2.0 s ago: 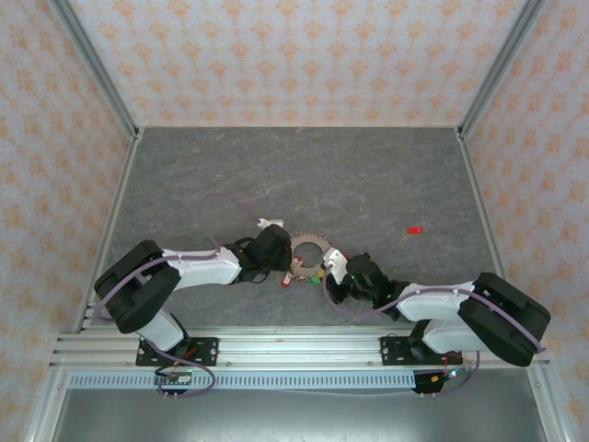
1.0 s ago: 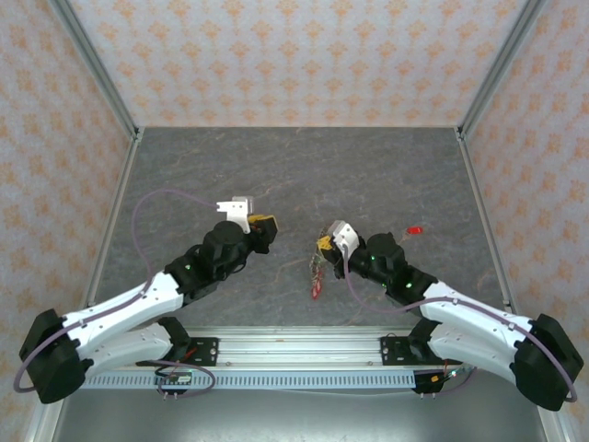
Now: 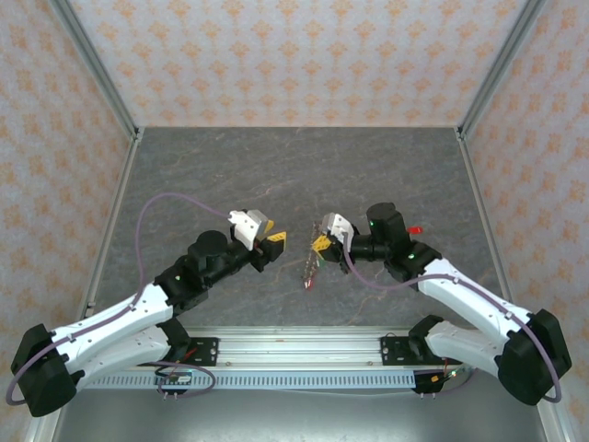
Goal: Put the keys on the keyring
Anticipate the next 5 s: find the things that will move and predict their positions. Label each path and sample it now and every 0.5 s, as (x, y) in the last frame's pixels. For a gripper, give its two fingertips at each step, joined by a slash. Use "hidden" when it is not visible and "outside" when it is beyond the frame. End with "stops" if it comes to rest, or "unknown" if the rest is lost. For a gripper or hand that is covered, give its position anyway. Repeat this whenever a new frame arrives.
large metal keyring with tagged keys: (312, 254) (306, 262) (304, 262) (303, 262) (303, 262) (303, 262) (301, 262) (295, 259) (287, 256) (286, 251) (288, 250)
robot's left gripper: (274, 223)/(285, 233) (284, 243)/(290, 253) (294, 246)/(299, 257) (296, 249)/(299, 258) (299, 249)/(301, 256) (302, 254)/(302, 254) (299, 252)/(299, 252) (295, 248)/(295, 248) (284, 242)/(284, 242) (284, 240)/(284, 240) (290, 239)/(290, 239)
robot's right gripper: (314, 246)/(314, 246) (312, 248)/(312, 248) (306, 250)/(306, 250) (305, 251)/(305, 251) (305, 252)/(305, 252) (304, 252)/(304, 252) (309, 254)/(309, 249) (339, 210)/(343, 208) (402, 220)/(403, 221) (400, 229)/(403, 233) (405, 230)/(413, 239)

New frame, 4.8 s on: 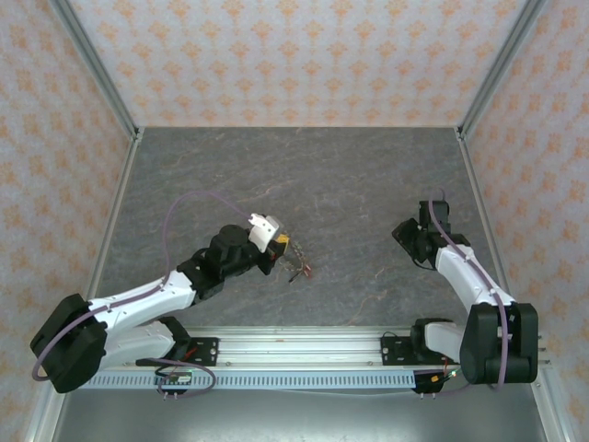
robot's right gripper: (399, 233)/(407, 241) (416, 233)/(422, 242) (414, 234)/(419, 241) (410, 229)/(415, 236) (409, 228)/(413, 234) (406, 232)/(407, 233) (377, 250)/(377, 250) (357, 277)/(360, 278) (361, 269)/(370, 271) (360, 274)/(366, 275) (360, 274)/(364, 275)

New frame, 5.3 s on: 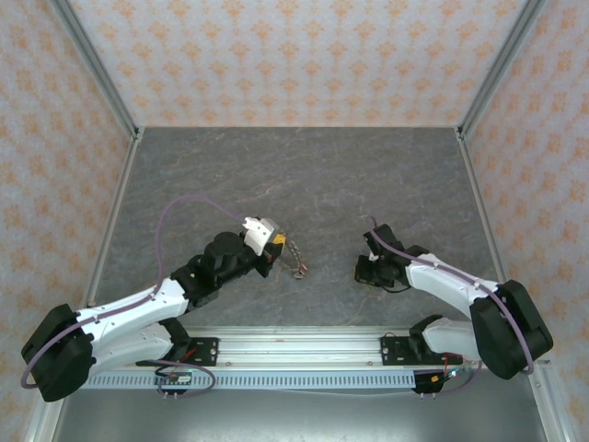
large metal keyring with tagged keys: (285, 249) (285, 249) (286, 249) (286, 249) (286, 250) (286, 250) (289, 256) (294, 266) (297, 279) stops
key with red tag: hidden hidden hidden hidden hidden hidden hidden (344, 262) (335, 259) (316, 269) (318, 273)
robot's left gripper: (284, 238)/(284, 238) (284, 238)/(284, 238) (284, 238)/(284, 238) (284, 238)/(284, 238) (284, 239)/(284, 239) (284, 239)/(284, 239) (284, 239)/(284, 239) (291, 249)/(291, 249) (298, 272)/(298, 272) (304, 276)/(304, 276) (302, 270)/(302, 270)
robot's right gripper: (359, 275)/(363, 276) (358, 276)/(360, 276) (357, 275)/(360, 275) (356, 272)/(359, 272) (358, 272)/(360, 273) (357, 272)/(360, 273) (357, 272)/(358, 272) (353, 254)/(353, 254) (341, 248)/(341, 248) (320, 263)/(320, 263) (319, 270)/(319, 270)

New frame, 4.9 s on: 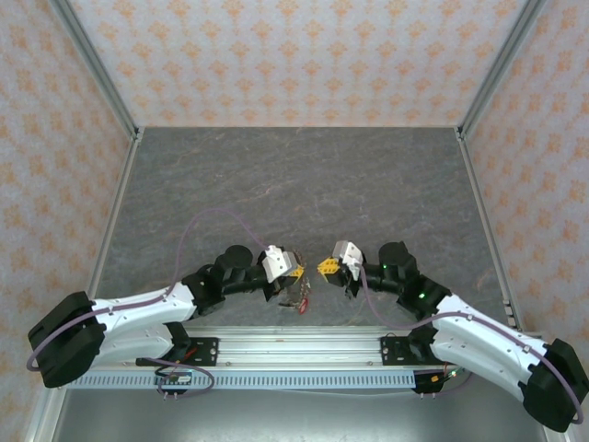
key with red tag: (319, 272) (312, 277) (310, 276) (310, 275) (309, 275) (306, 272) (304, 269) (304, 266) (304, 267) (304, 271) (306, 274)
robot's right gripper: (320, 268)/(320, 268) (315, 271)/(315, 271) (310, 270)/(310, 270) (311, 269)/(311, 269) (310, 269)/(310, 269) (307, 266)/(307, 266) (304, 265)/(304, 265) (306, 259)/(306, 259) (306, 257)/(306, 257) (316, 256)/(320, 250) (314, 272)/(316, 265)

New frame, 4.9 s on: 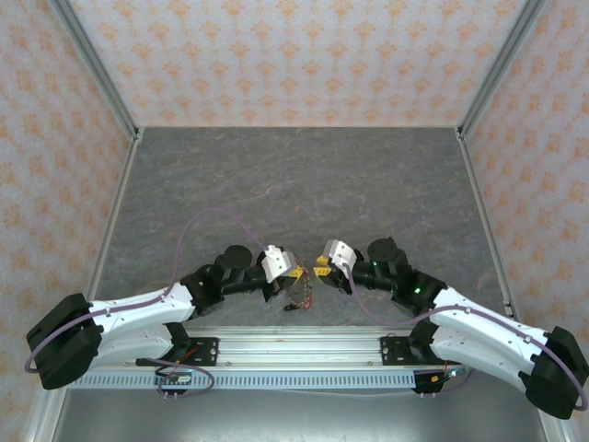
robot's right gripper: (315, 268)/(318, 262) (311, 278)/(312, 270) stops

